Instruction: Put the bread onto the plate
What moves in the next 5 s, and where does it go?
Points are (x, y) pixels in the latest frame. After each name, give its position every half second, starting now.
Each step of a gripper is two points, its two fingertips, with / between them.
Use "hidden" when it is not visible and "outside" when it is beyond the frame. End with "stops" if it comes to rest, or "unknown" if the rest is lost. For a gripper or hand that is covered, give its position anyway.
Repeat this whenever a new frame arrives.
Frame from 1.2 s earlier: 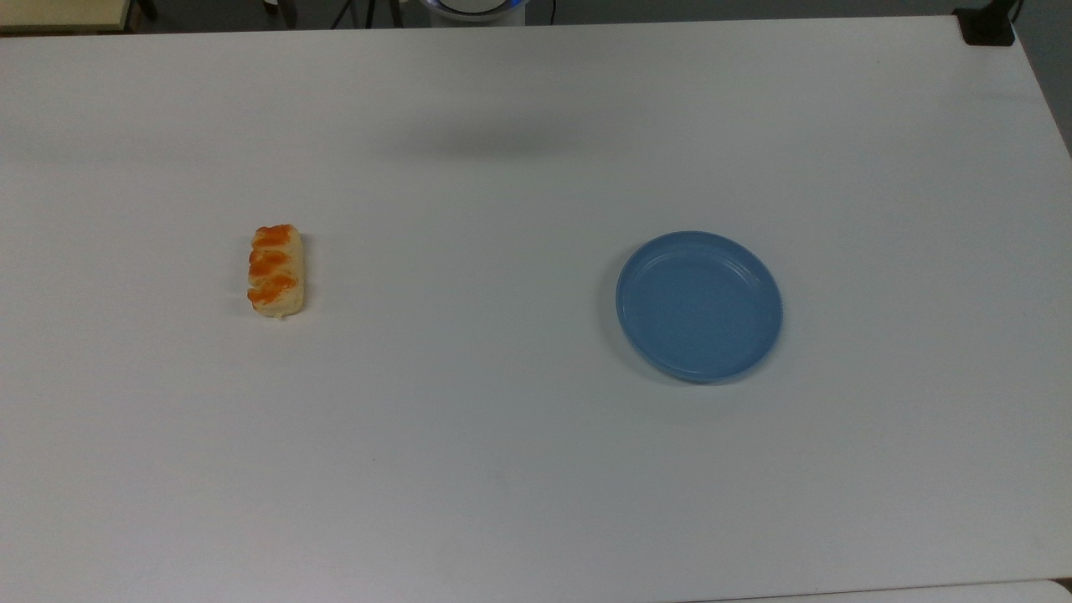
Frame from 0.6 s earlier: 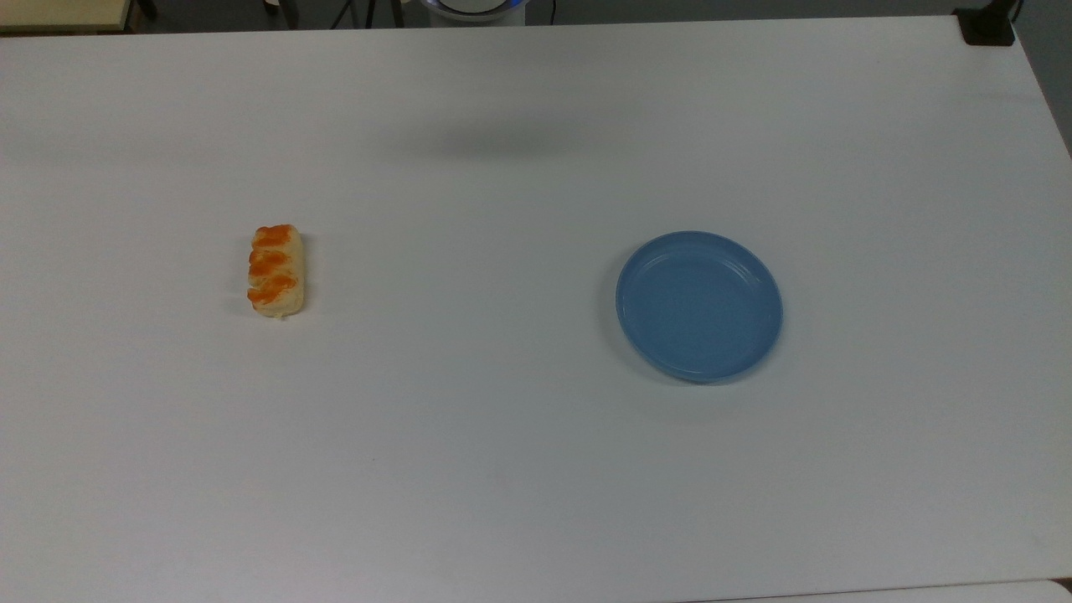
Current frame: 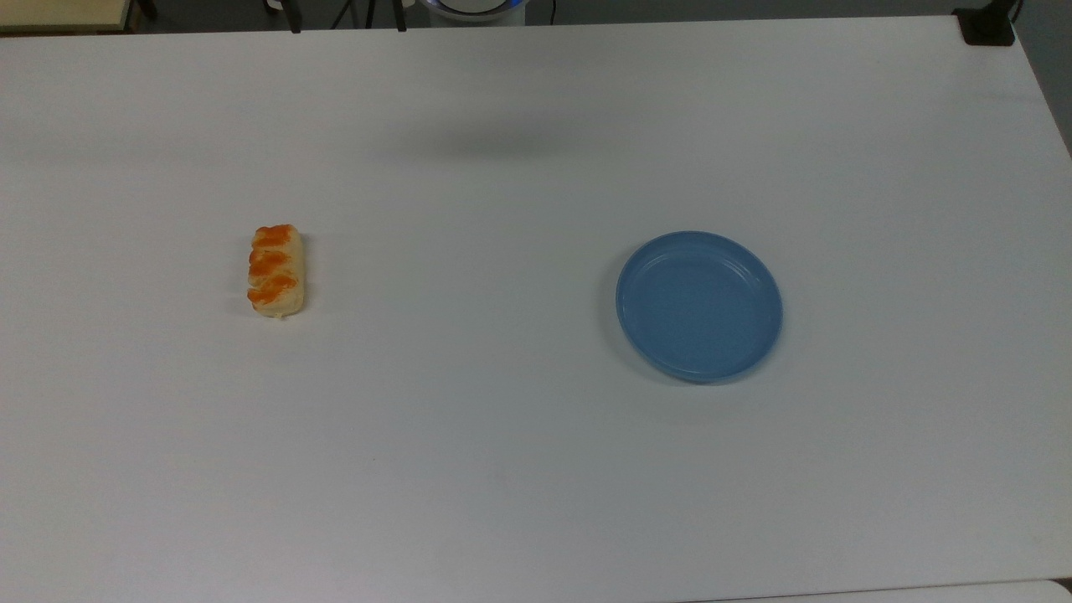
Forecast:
golden bread loaf: (276, 271) (276, 271) (276, 271) (276, 271) (276, 271) (276, 271) (275, 272) (275, 266) (311, 236) (501, 210) (647, 237)
gripper: (301, 17)/(400, 20) (299, 17)/(397, 21) (278, 9)/(377, 16) (211, 18)/(309, 20) (224, 162)/(309, 163) (222, 222)/(301, 226) (231, 254)/(304, 262) (262, 267)/(288, 271) (285, 215)/(306, 218) (489, 207)/(511, 212) (657, 244)/(680, 249)

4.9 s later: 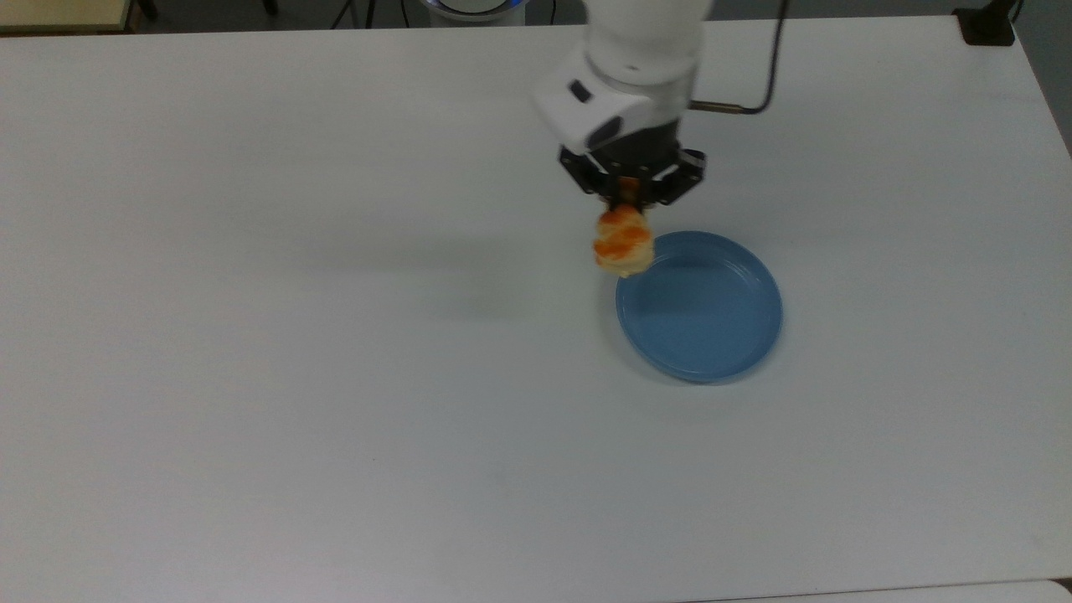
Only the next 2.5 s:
golden bread loaf: (626, 226) (692, 264) (693, 302) (690, 312) stops
gripper: (621, 232)/(644, 237) (695, 279)/(717, 283) (698, 324)/(720, 329) (672, 331)/(734, 345) (625, 257)/(711, 282) (455, 53)/(551, 85)

